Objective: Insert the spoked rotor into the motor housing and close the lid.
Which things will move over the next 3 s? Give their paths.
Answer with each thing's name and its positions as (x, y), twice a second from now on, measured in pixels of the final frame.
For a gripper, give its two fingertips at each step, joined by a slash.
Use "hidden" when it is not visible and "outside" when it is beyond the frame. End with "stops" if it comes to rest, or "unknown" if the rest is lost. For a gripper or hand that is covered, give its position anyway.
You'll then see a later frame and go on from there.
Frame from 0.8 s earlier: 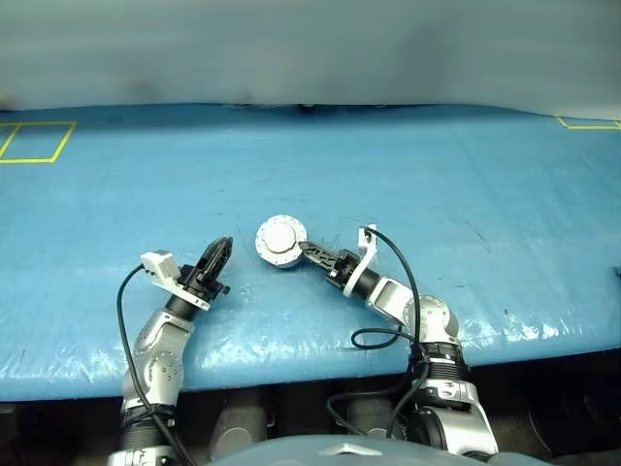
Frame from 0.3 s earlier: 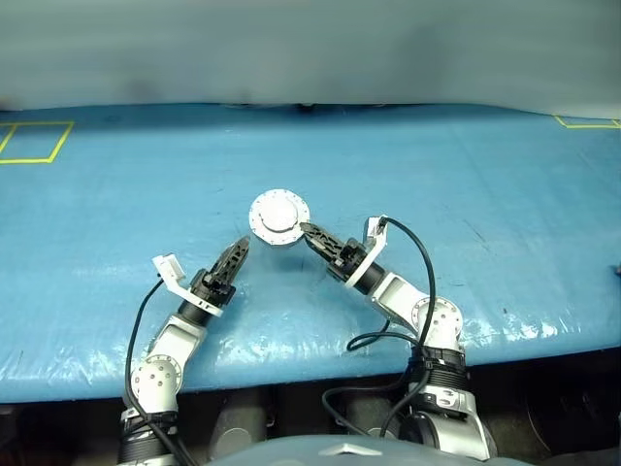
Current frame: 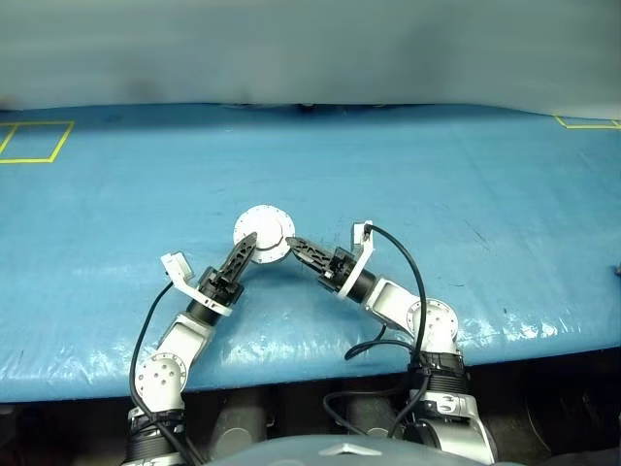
round gray motor housing: (264, 234) (257, 235) (257, 230) (217, 213) (203, 208) (196, 213) (194, 213)
left gripper: (256, 232)/(254, 247) (253, 232)/(251, 246) (253, 227)/(252, 239) (214, 208)/(216, 217) (198, 197)/(202, 209) (203, 207)/(215, 224) (241, 225)/(269, 250)
right gripper: (286, 238)/(289, 247) (280, 239)/(283, 247) (277, 240)/(279, 249) (297, 228)/(302, 239) (301, 227)/(306, 239) (312, 226)/(310, 239) (343, 216)/(324, 232)

